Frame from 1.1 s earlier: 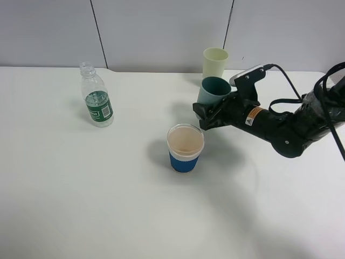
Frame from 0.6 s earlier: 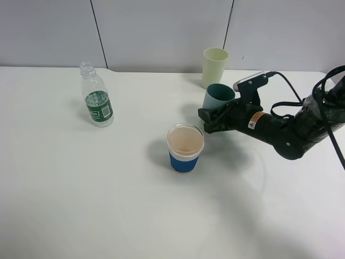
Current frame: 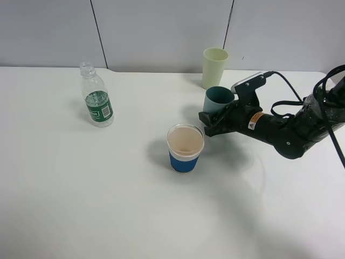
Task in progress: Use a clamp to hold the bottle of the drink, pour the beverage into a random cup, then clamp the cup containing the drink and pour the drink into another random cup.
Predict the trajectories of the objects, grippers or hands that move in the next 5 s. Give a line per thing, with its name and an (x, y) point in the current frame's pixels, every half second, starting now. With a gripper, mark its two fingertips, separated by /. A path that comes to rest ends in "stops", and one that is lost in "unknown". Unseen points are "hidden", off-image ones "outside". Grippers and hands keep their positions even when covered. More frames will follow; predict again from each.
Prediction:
black robot gripper: (201, 115)/(224, 100) (196, 101)/(222, 85) (220, 54)/(241, 50) outside outside outside outside outside outside outside outside

